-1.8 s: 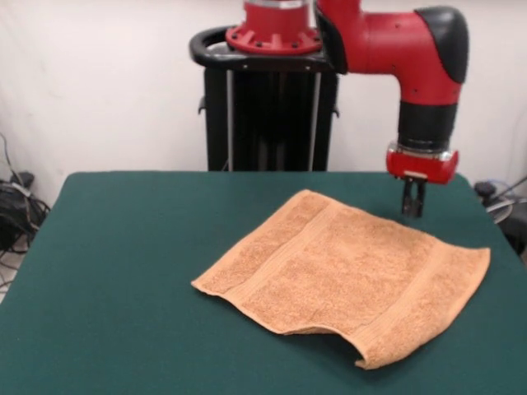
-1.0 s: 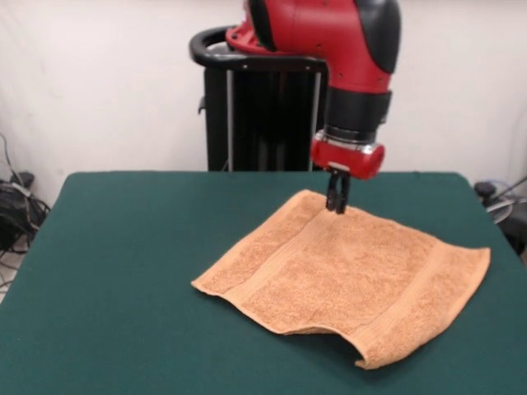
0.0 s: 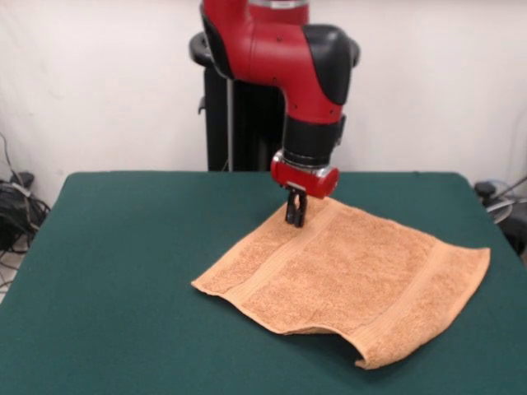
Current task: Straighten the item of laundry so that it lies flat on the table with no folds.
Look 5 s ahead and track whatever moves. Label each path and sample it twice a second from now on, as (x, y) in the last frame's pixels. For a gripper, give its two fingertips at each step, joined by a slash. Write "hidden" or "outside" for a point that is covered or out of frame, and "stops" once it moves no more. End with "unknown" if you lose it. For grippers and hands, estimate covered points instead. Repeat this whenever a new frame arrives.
orange towel: (344, 276) (344, 276) (344, 276) (341, 274) (317, 265) (307, 262) stops
robot gripper: (290, 222)/(299, 226) (289, 223)/(299, 227) (289, 223)/(299, 227) (283, 223)/(293, 226) (249, 217)/(258, 220) (217, 206)/(226, 208) (196, 189)/(206, 193) (190, 184)/(199, 188) (201, 193)/(210, 196) (215, 208)/(225, 212) (230, 226)/(240, 229)

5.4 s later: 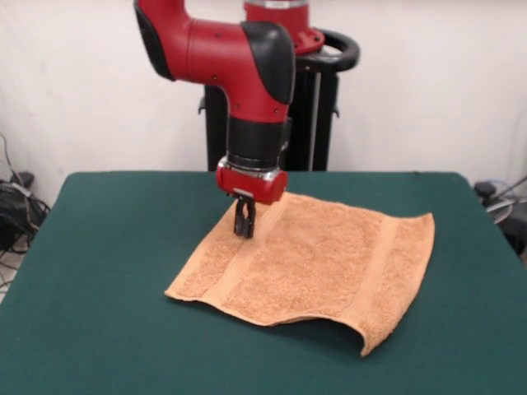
robot gripper: (239, 235)/(248, 238) (252, 263)/(262, 266) (259, 277)/(268, 281) (259, 277)/(268, 281) (265, 278)/(275, 282) (258, 283)/(267, 287) (252, 286)/(262, 290) (246, 288)/(256, 291) (242, 288)/(253, 291) stops

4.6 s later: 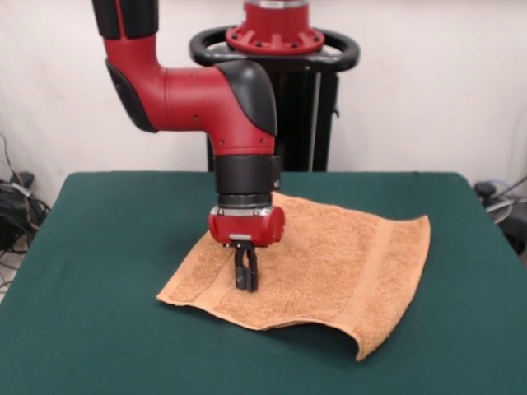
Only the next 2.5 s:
orange towel: (301, 266) (298, 267) (259, 278) (185, 298) (162, 297) (162, 297)
robot gripper: (241, 288)/(252, 290) (237, 289)/(248, 292) (194, 295)/(205, 298) (112, 303)/(123, 307) (77, 285)/(86, 289) (95, 252)/(105, 256)

